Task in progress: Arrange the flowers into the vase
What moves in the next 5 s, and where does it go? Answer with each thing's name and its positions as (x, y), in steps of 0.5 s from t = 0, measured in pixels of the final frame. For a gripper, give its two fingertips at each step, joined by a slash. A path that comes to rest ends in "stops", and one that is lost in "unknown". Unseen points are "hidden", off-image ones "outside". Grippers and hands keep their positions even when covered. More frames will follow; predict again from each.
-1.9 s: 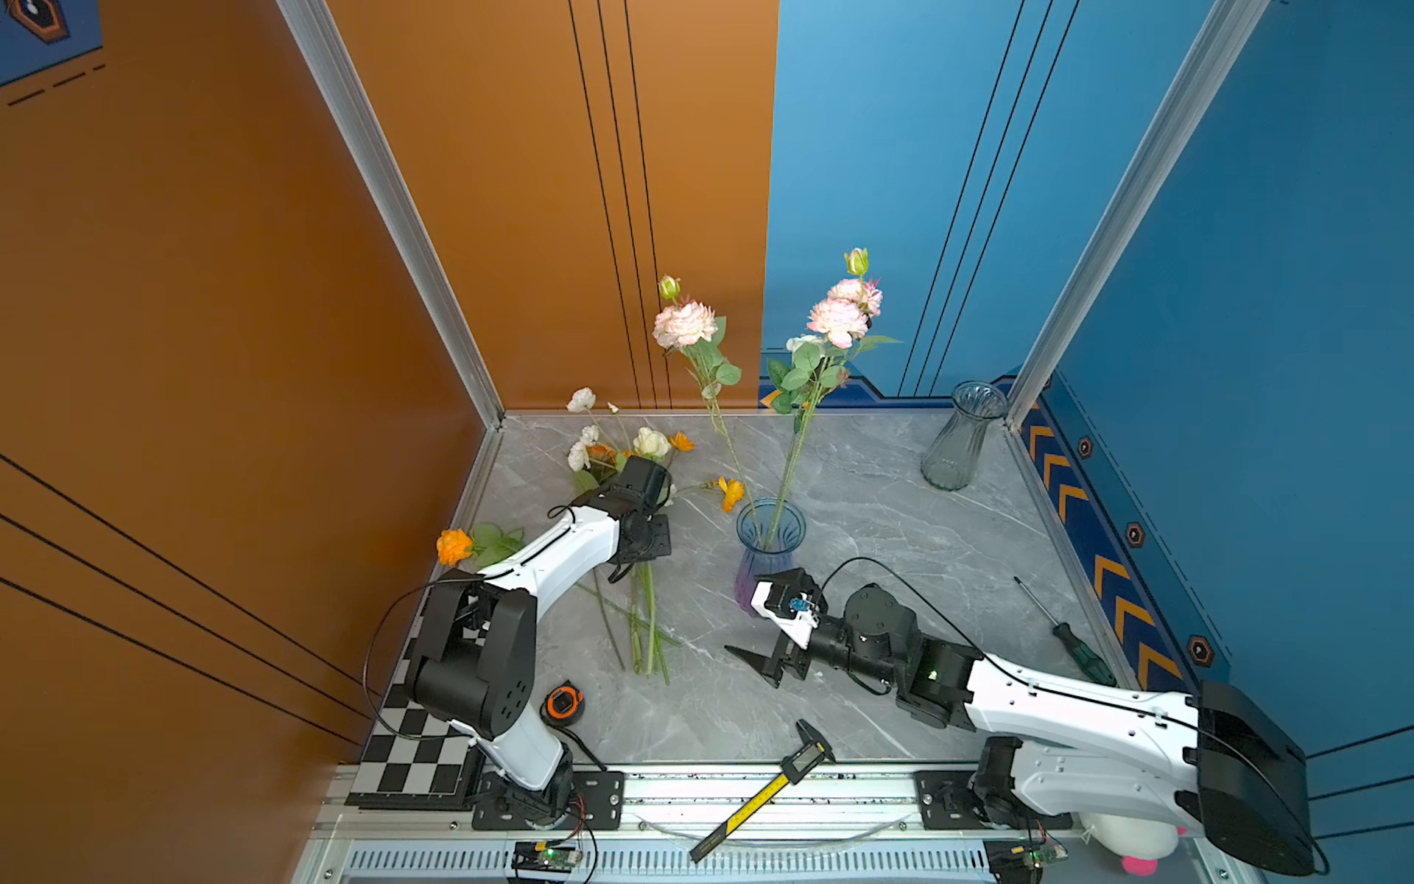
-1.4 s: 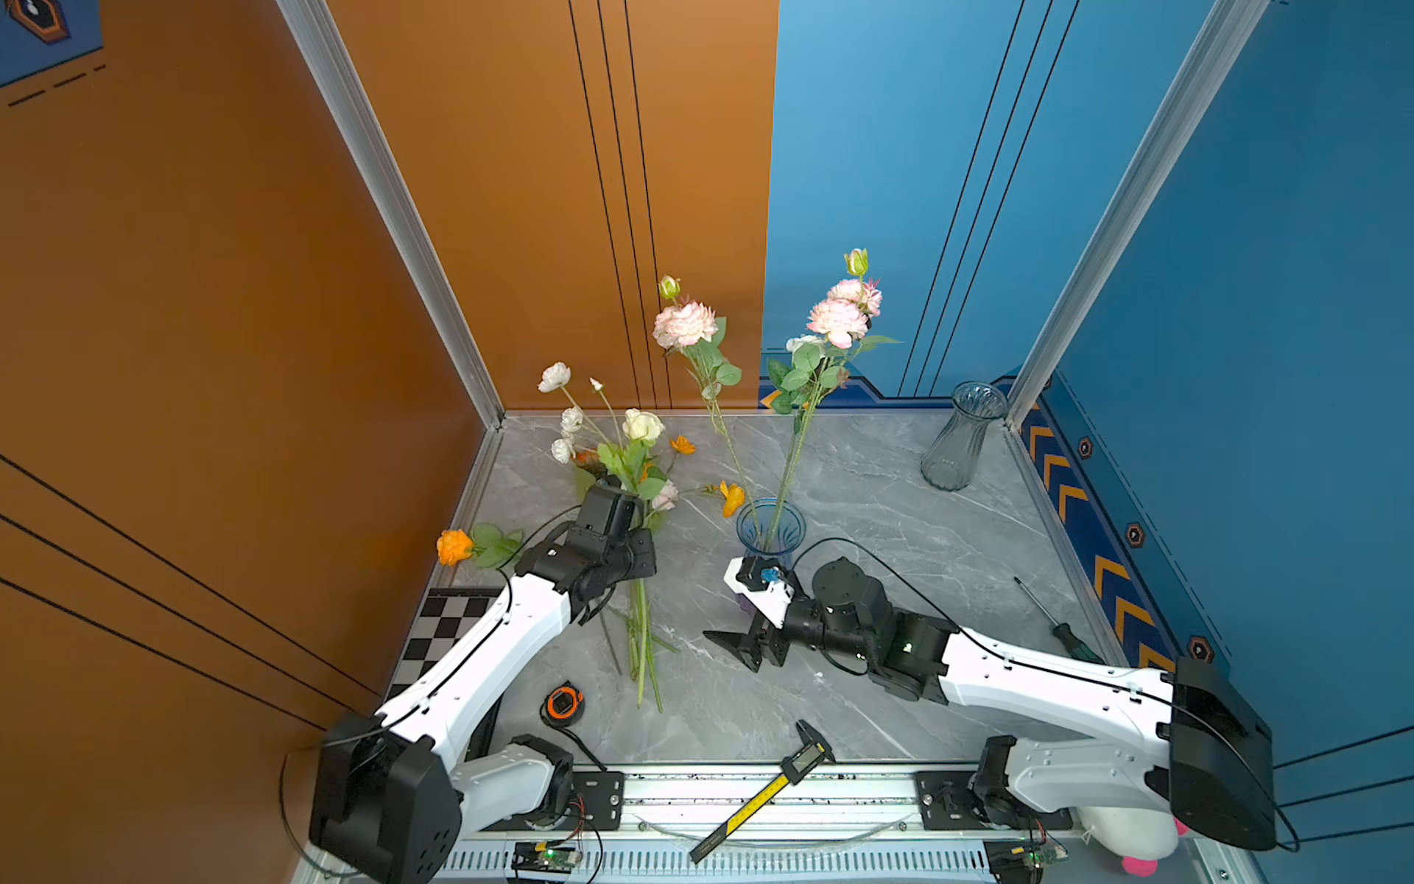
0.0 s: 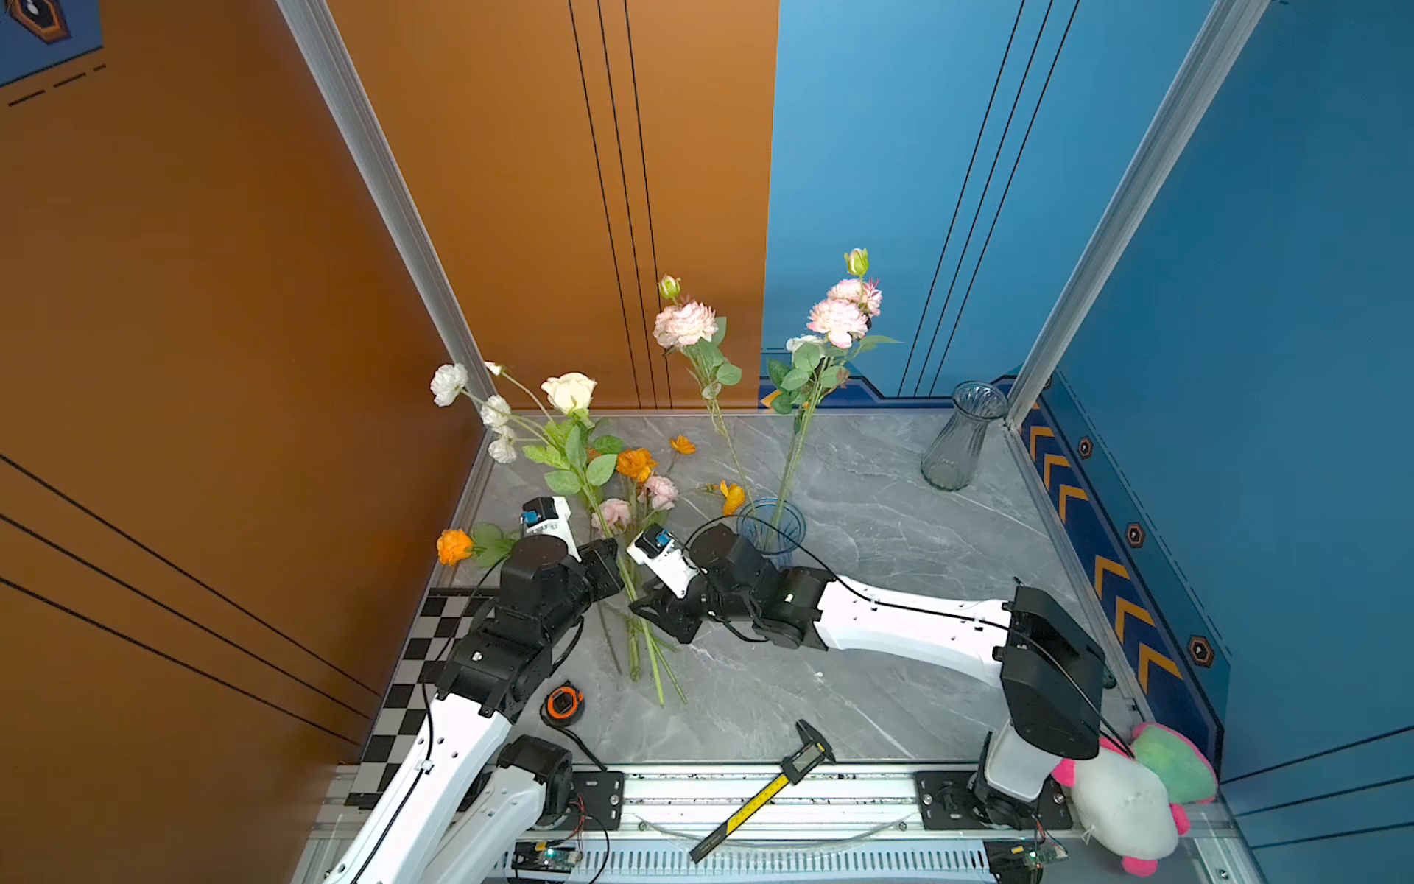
cream white rose: (599, 495) (583, 496) (590, 496) (579, 481) (609, 382) (754, 334) (853, 397) (869, 460) (867, 483) (866, 494) (866, 496)
white poppy stem with several blooms: (552, 482) (521, 485) (525, 509) (567, 557) (583, 577) stops
robot's left gripper: (611, 544)/(614, 543) (608, 542)/(611, 541) (617, 544)/(619, 543) (605, 542)/(608, 541) (581, 450)/(585, 450) (777, 411)/(781, 413) (785, 435)/(787, 437) (808, 504)/(810, 507) (794, 501)/(805, 523) (676, 481)/(707, 494) (600, 566)/(623, 554)
robot's right gripper: (632, 607)/(644, 589) (643, 593)/(645, 592) (653, 573)/(655, 572) (645, 574)/(669, 551) (720, 564)/(765, 518) (830, 583)/(880, 547) (840, 590)/(891, 557) (831, 590)/(882, 557) (834, 588)/(885, 555) (813, 617)/(856, 573) (730, 658)/(762, 596)

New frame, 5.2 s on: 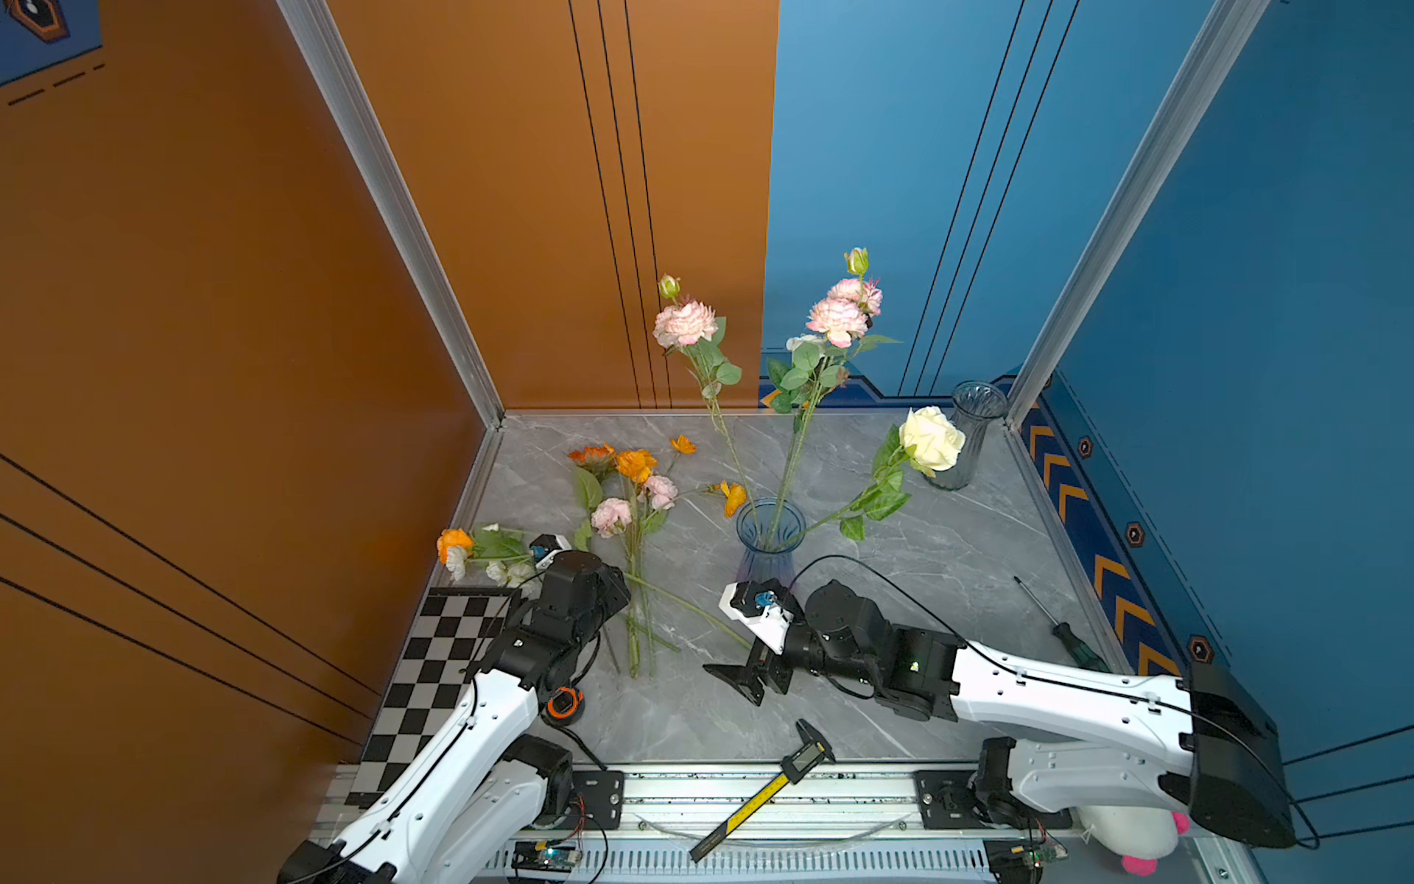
white poppy stem with several blooms: (583, 577) (583, 577) (583, 577) (583, 573) (581, 520) (579, 466) (595, 371) (592, 311) (607, 324) (637, 368) (652, 407)
orange ranunculus stem: (504, 550) (504, 550) (504, 550) (506, 549) (539, 534) (572, 518) (583, 513) stops
robot's left gripper: (599, 587)/(619, 572) (611, 589)/(627, 574) (617, 581)/(629, 569) (622, 577)/(628, 572) (616, 560)/(619, 557) (619, 531)/(622, 529) (657, 449)/(661, 449) (686, 395)/(690, 395) (719, 402)/(723, 402) (727, 424)/(731, 424) (728, 462)/(732, 461)
robot's right gripper: (706, 668)/(732, 602) (702, 697)/(721, 627) (699, 695)/(719, 625) (700, 695)/(720, 625) (700, 697)/(719, 627) (702, 693)/(722, 624) (733, 653)/(765, 590) (762, 630)/(802, 573) stops

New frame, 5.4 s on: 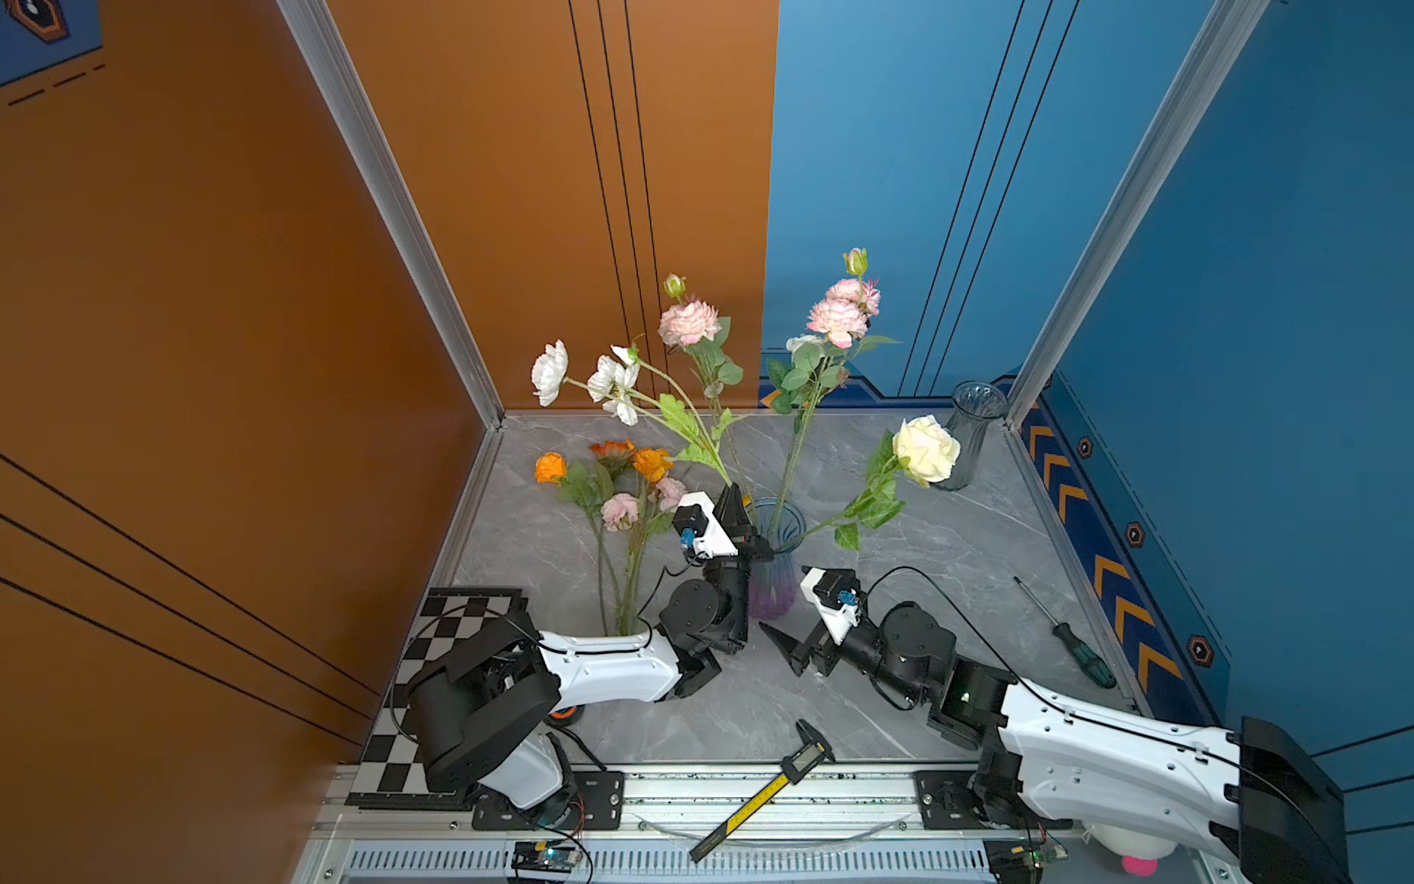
robot's left gripper: (733, 487)/(736, 486) (742, 501)/(750, 500) (732, 506)/(766, 502) (711, 518)/(775, 516) (679, 549)/(750, 560) (615, 537)/(679, 586) (695, 558)/(718, 624) stops
robot's right gripper: (761, 623)/(802, 571) (761, 623)/(802, 571) (761, 624)/(802, 572) (762, 622)/(803, 570) (792, 602)/(837, 556) (829, 612)/(880, 582) (795, 631)/(845, 599) (771, 587)/(823, 557) (747, 565)/(797, 534) (737, 546)/(788, 516) (743, 544)/(779, 523)

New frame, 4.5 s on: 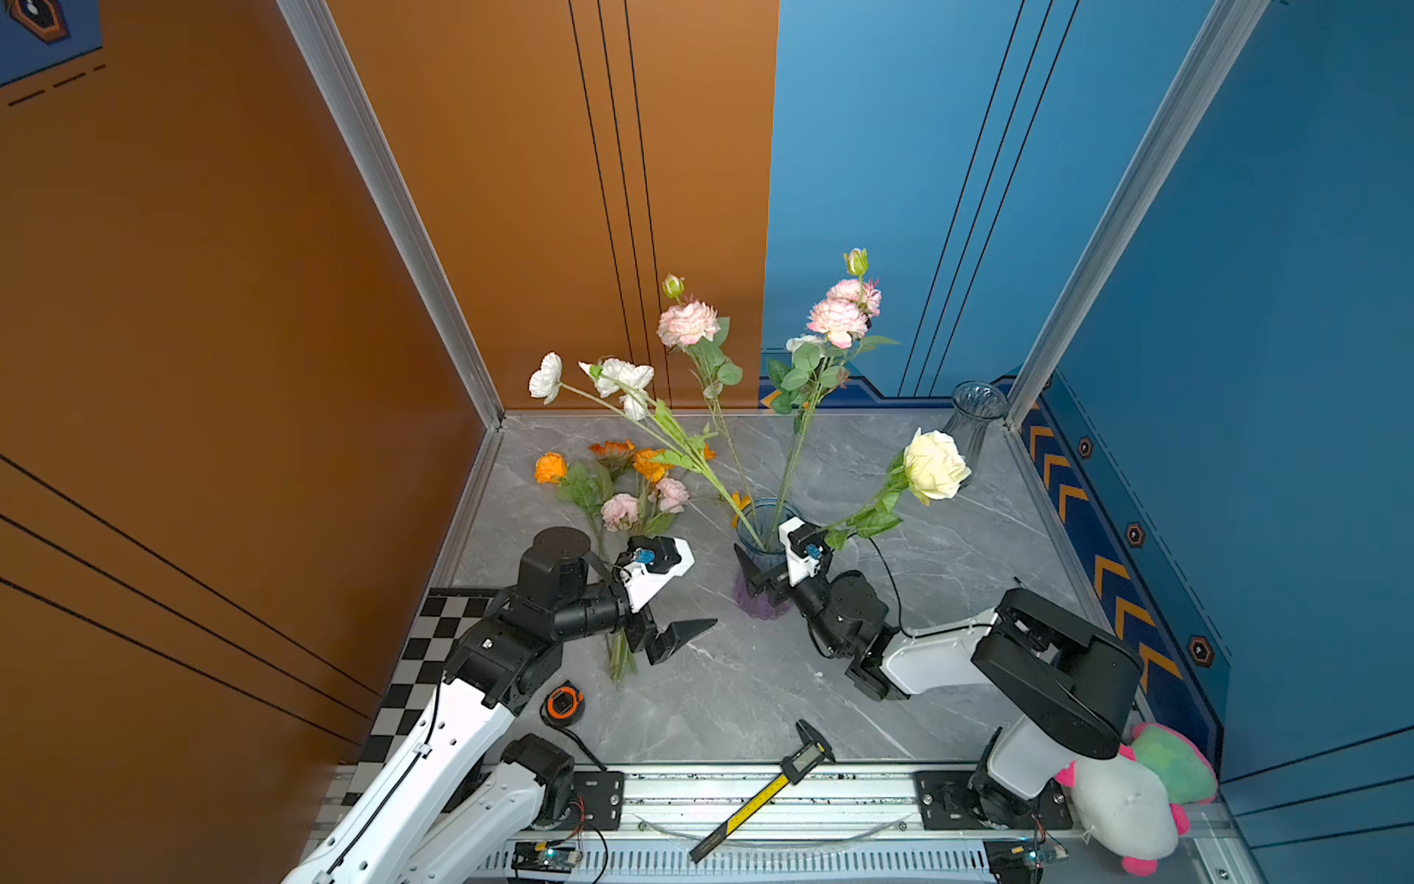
cream white rose: (870, 515) (865, 518) (864, 517) (870, 513) (929, 455) (950, 410) (916, 387) (882, 363) stops
white poppy stem with several blooms: (661, 440) (652, 444) (649, 451) (652, 464) (695, 394) (721, 343) (721, 323) (722, 302) (717, 301) (710, 304) (705, 308)
blue and purple glass vase: (767, 559) (765, 559) (769, 561) (782, 566) (821, 508) (836, 465) (815, 446) (795, 426) stops
pink peony stem: (714, 387) (704, 391) (696, 398) (692, 411) (741, 335) (771, 286) (770, 278) (769, 269) (757, 271) (741, 275) (727, 279)
pink peony stem: (817, 380) (806, 379) (799, 377) (798, 373) (850, 304) (879, 265) (874, 269) stops
robot's left gripper: (688, 556)/(713, 619) (688, 554)/(714, 617) (687, 554)/(714, 617) (687, 556)/(713, 619) (692, 547)/(719, 607) (722, 477)/(751, 532) (717, 471)/(748, 522) (686, 454)/(723, 495) (677, 452)/(714, 490) stops
robot's right gripper: (737, 546)/(788, 516) (743, 544)/(779, 523) (740, 547)/(773, 526) (756, 551)/(791, 529) (799, 504)/(837, 486) (818, 427)/(855, 416) (799, 396)/(832, 388) (783, 398)/(813, 390) stops

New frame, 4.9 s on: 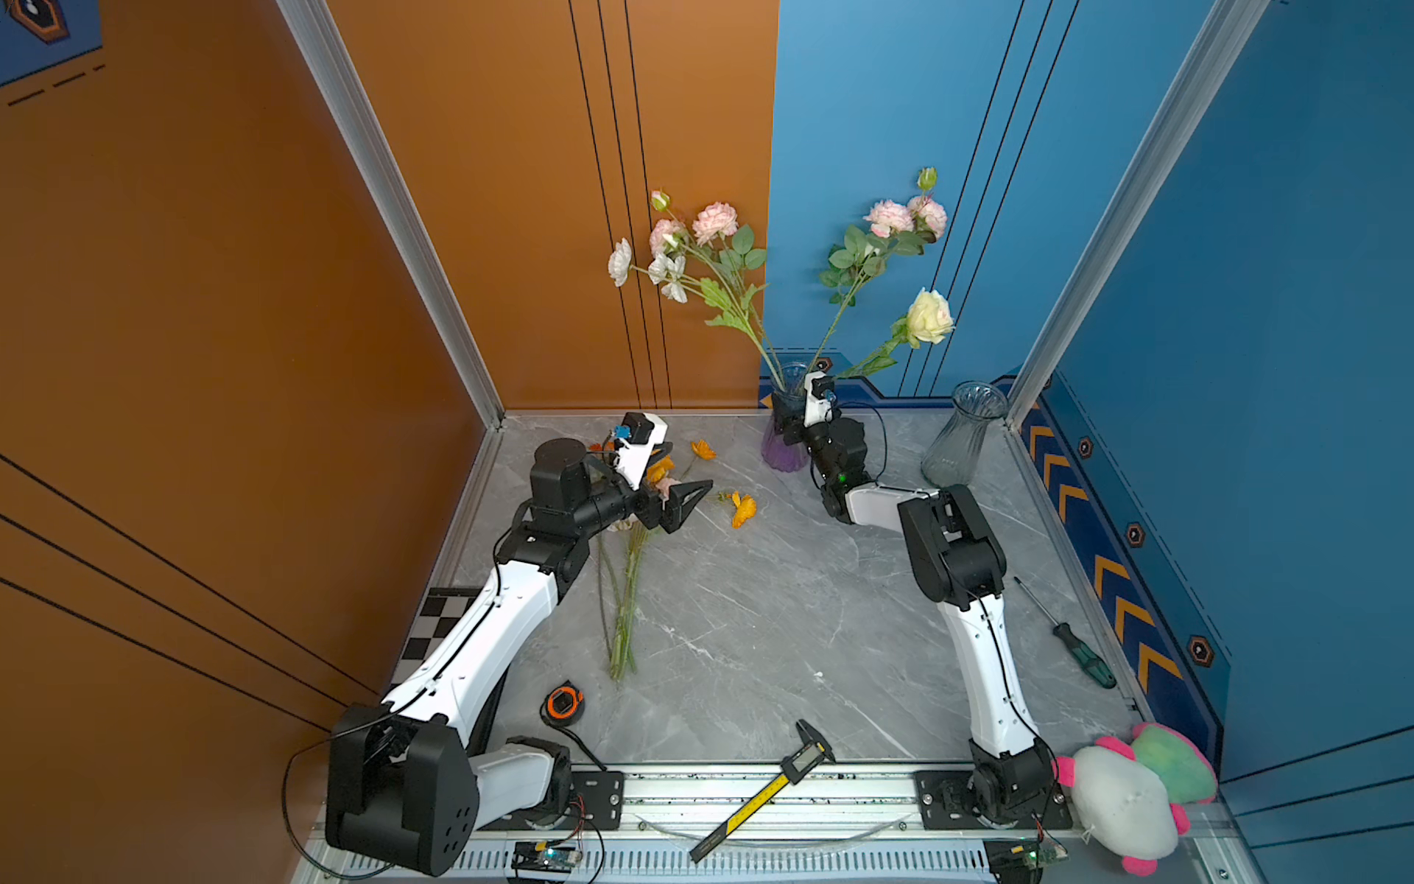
clear grey glass vase: (961, 435) (961, 435) (961, 435) (961, 435) (961, 435) (961, 435) (961, 435) (938, 445) (909, 457) (879, 469) (805, 536)
robot's left gripper: (672, 447)/(709, 483) (669, 446)/(707, 482) (669, 445)/(707, 480) (664, 443)/(702, 476) (706, 458)/(742, 495) (751, 498)/(790, 535) (754, 504)/(791, 542) (754, 509)/(791, 548) (756, 511)/(793, 550) (743, 507)/(784, 548) (630, 549)/(686, 568)
robot's right gripper: (774, 391)/(809, 383) (774, 387)/(818, 376) (783, 405)/(829, 394) (803, 460)/(852, 447) (883, 503)/(945, 505) (959, 471)/(1019, 482) (948, 420)/(1004, 426) (954, 409)/(994, 412) (945, 421)/(978, 423) (866, 449)/(901, 442) (774, 523)/(802, 503)

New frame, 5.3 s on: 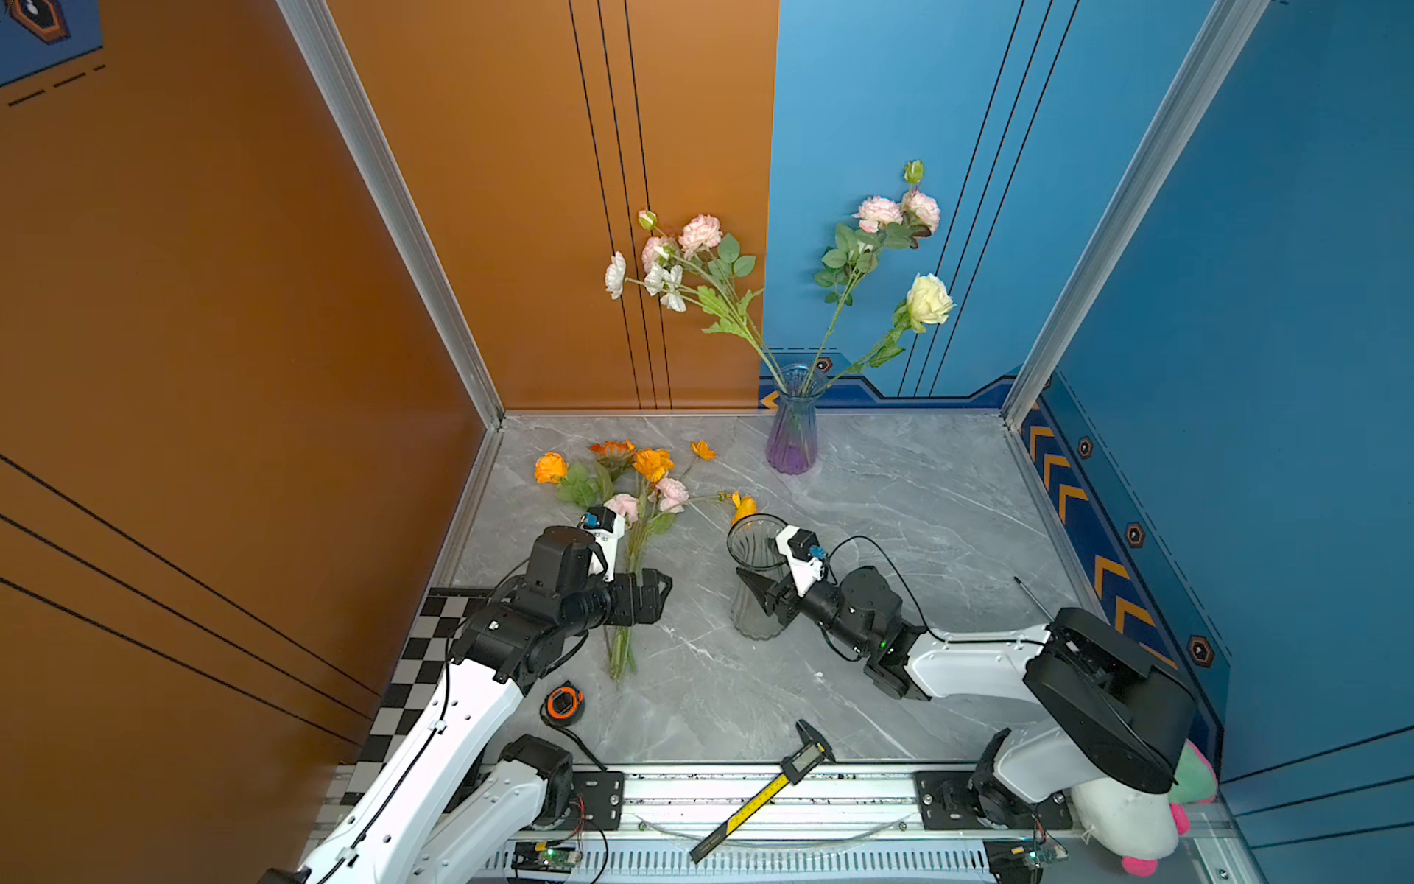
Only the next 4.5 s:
yellow-orange poppy stem: (661, 533) (661, 533) (661, 533) (661, 533) (661, 533) (661, 533) (659, 531) (649, 516) (632, 485) (609, 425)
robot's left gripper: (617, 582)/(670, 584) (638, 587)/(687, 592) (642, 586)/(691, 590) (618, 576)/(646, 573) (624, 565)/(641, 564) (627, 560)/(639, 559) (629, 556)/(640, 556) (632, 552)/(635, 552) (616, 517)/(619, 517) (591, 474)/(594, 473)
robot's right gripper: (741, 566)/(766, 542) (735, 578)/(760, 552) (732, 597)/(772, 553) (775, 611)/(818, 570) (746, 599)/(792, 543) (769, 595)/(813, 538) (784, 600)/(829, 541) (783, 595)/(827, 539) (796, 582)/(844, 533) (796, 579)/(844, 531)

